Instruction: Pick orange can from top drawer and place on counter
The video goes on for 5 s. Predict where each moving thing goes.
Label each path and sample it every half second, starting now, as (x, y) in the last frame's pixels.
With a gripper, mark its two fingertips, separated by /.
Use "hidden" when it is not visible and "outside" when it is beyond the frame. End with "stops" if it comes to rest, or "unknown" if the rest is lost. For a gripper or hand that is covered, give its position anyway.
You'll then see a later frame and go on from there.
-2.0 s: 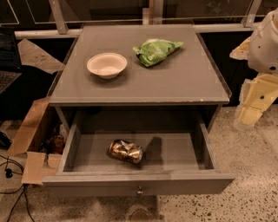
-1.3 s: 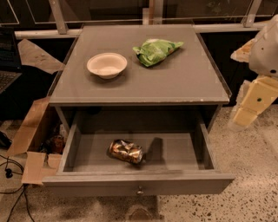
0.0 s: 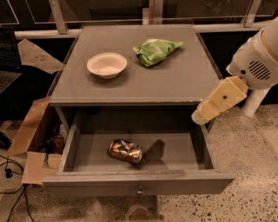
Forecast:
robot gripper: (196, 120)/(199, 112) (190, 138)/(192, 130) (179, 157)/(182, 147) (174, 161)/(177, 150) (169, 165)/(173, 154) (162, 167)/(166, 156) (149, 164)/(153, 154) (140, 161)/(143, 150) (136, 160)/(140, 149) (134, 163)/(139, 151) (129, 161)/(135, 149)

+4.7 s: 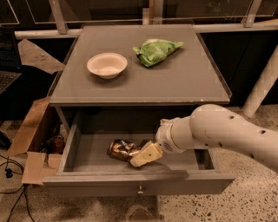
robot gripper: (133, 163)/(139, 152) (127, 160)/(133, 148) (121, 156)/(127, 144) (118, 158)/(124, 146) (116, 161)/(123, 146) (116, 164)/(126, 144) (117, 166)/(128, 144) (118, 167)/(129, 144) (121, 164)/(129, 145) (123, 160)/(130, 146) (124, 158)/(131, 146)

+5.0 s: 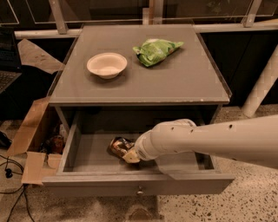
orange can: (126, 150) (126, 149) (128, 143) (130, 135) (133, 127) (132, 124) (129, 114) (127, 92) (128, 71) (129, 68) (135, 62)
robot gripper: (124, 158)/(131, 146) (124, 157)/(132, 145) (128, 153)/(136, 139) (133, 146)/(141, 130) (139, 140)/(147, 120) (137, 137)/(146, 116) (132, 127)/(143, 105) (129, 106)/(141, 84) (129, 85)/(144, 65) (129, 83)/(145, 63) (135, 77)/(151, 58)

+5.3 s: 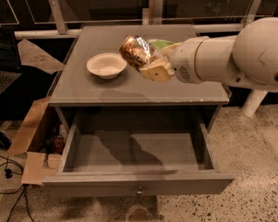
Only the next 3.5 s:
orange can: (142, 55) (159, 52) (172, 58) (174, 60) (175, 62) (177, 63) (181, 72) (185, 82)
robot gripper: (141, 71)/(158, 52) (156, 66)/(173, 49) (168, 71)/(184, 55) (170, 71)/(185, 57) (172, 72)/(185, 59) (173, 72)/(186, 60) (168, 78)/(189, 58) (163, 83)/(191, 56)

